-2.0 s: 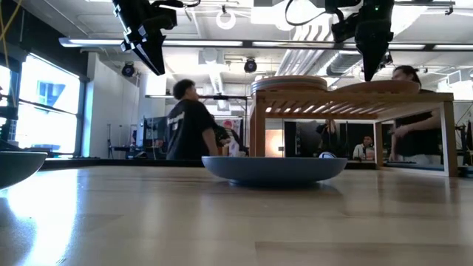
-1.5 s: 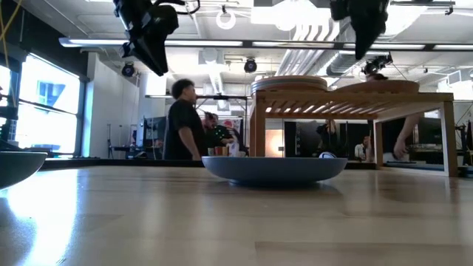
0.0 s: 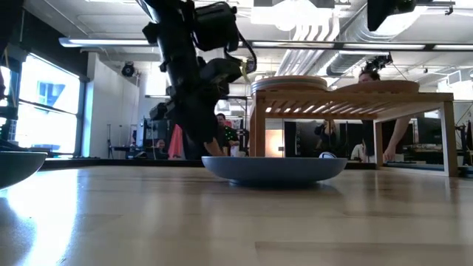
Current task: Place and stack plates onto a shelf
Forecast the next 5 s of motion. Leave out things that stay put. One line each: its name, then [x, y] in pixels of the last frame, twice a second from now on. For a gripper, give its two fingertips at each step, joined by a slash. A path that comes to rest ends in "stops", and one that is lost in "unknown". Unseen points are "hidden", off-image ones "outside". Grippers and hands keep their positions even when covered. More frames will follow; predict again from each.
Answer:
blue plate: [274, 170] [274, 170] [270, 165] [271, 158] [272, 151] [276, 116] [281, 81] [286, 52] [294, 43] [312, 46] [332, 52]
robot's left gripper: [203, 146]/[210, 143] [210, 162]/[217, 159] [212, 172]/[218, 170] [216, 169]/[217, 169] [226, 143]/[226, 143] [227, 77]/[227, 77] [231, 64]/[231, 64] [235, 65]/[235, 65] [242, 60]/[242, 60] [241, 60]/[244, 58] [254, 45]/[259, 37]
robot's right gripper: [371, 30]/[371, 30] [370, 19]/[370, 19] [367, 17]/[367, 17] [366, 18]/[366, 18] [365, 18]/[365, 18] [346, 22]/[350, 29] [330, 29]/[335, 38] [330, 34]/[335, 42] [331, 39]/[332, 40] [334, 40]/[334, 40] [353, 46]/[353, 46]

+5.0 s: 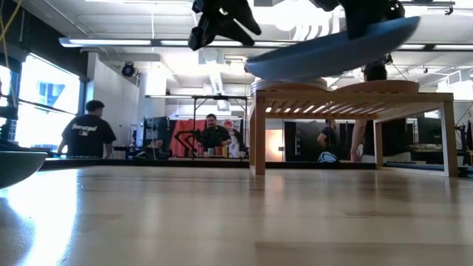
blue plate: [332, 52] [341, 41] [354, 34] [361, 48] [365, 56] [368, 59] [367, 71] [370, 79] stops
robot's left gripper: [254, 45]/[259, 37] [243, 19]/[247, 11] [237, 28]/[240, 22] [228, 46]/[232, 42] [222, 54]/[225, 51] [213, 60]/[216, 59] [199, 71]/[201, 71] [195, 73]/[197, 73] stops
robot's right gripper: [353, 46]/[353, 46] [369, 39]/[369, 39] [380, 30]/[380, 30] [400, 38]/[400, 38] [401, 55]/[401, 55] [403, 55]/[403, 55] [399, 70]/[399, 70] [404, 78]/[404, 78] [410, 81]/[410, 81] stops

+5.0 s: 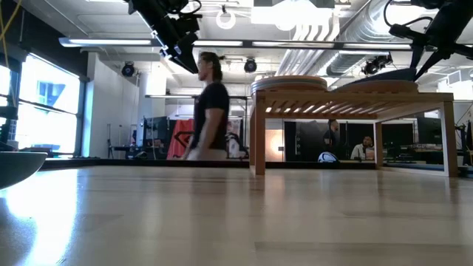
robot's left gripper: [195, 73]/[197, 73] [195, 73]/[197, 73] [195, 73]/[198, 72] [195, 72]/[198, 72] [181, 84]/[184, 83] [159, 85]/[162, 83] [107, 96]/[102, 92] [37, 108]/[23, 104] outside outside outside
robot's right gripper: [408, 80]/[410, 81] [400, 77]/[408, 80] [405, 73]/[413, 76] [410, 68]/[418, 72] [369, 5]/[371, 13] outside outside [371, 2]/[372, 11] [372, 6]/[373, 15] [375, 14]/[377, 22] [376, 14]/[378, 22]

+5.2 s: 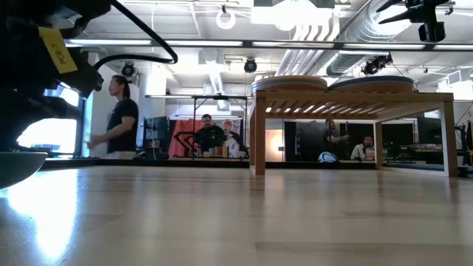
dark green plate: [4, 170] [2, 171] [42, 157] [178, 117] [242, 66] [256, 44] [248, 48] [221, 58] [225, 57] [229, 55] [233, 55]
robot's left gripper: outside outside [73, 140]/[73, 140] [179, 103]/[179, 103] [229, 43]/[229, 43] [225, 39]/[225, 39] [218, 43]/[218, 43] [188, 55]/[188, 55] [180, 57]/[180, 57] [192, 53]/[192, 53] [195, 53]/[196, 52]
robot's right gripper: [376, 14]/[378, 22] [376, 14]/[378, 22] [375, 13]/[377, 21] outside outside outside outside [288, 12]/[289, 21] [269, 44]/[272, 53] [267, 45]/[271, 54] [271, 53]/[271, 54]

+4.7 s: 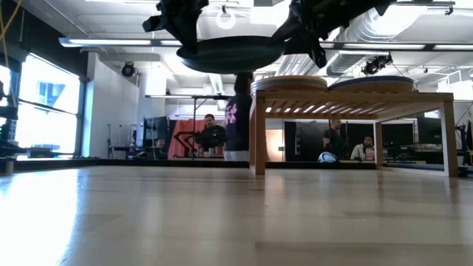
dark green plate: [231, 55] [234, 56] [237, 57] [239, 58] [247, 55] [265, 27] [312, 19] [348, 23] [361, 42] [365, 59] [369, 73]
robot's left gripper: [195, 53]/[195, 53] [196, 52]/[197, 52] [199, 52]/[200, 52] [199, 54]/[201, 53] [207, 38]/[211, 33] [200, 9]/[203, 3] [200, 10]/[203, 4] [192, 15]/[195, 10] [186, 19]/[188, 14] stops
robot's right gripper: [268, 46]/[271, 53] [273, 56]/[273, 56] [274, 58]/[274, 58] [275, 60]/[275, 60] [279, 66]/[279, 66] [294, 44]/[294, 44] [337, 13]/[337, 13] [373, 26]/[373, 26] [396, 29]/[396, 29] [395, 56]/[395, 56] [402, 73]/[403, 73]

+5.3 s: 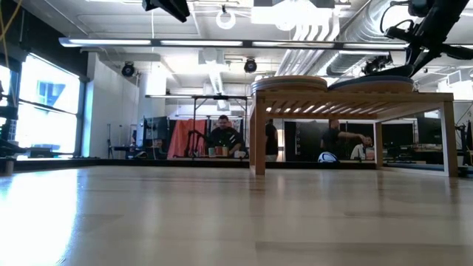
robot's left gripper: [186, 22]/[188, 18] [186, 22]/[188, 18] [186, 22]/[188, 18] [186, 22]/[188, 18] [185, 23]/[188, 19] [185, 24]/[188, 21] [186, 24]/[188, 21] [191, 41]/[194, 38] [185, 47]/[188, 45] stops
robot's right gripper: [404, 78]/[404, 78] [402, 78]/[403, 78] [403, 78]/[403, 78] [403, 78]/[403, 78] [403, 78]/[408, 79] [403, 63]/[411, 66] [406, 49]/[414, 53] [416, 11]/[422, 18] [412, 9]/[417, 16] [369, 14]/[371, 22] outside/[351, 8]

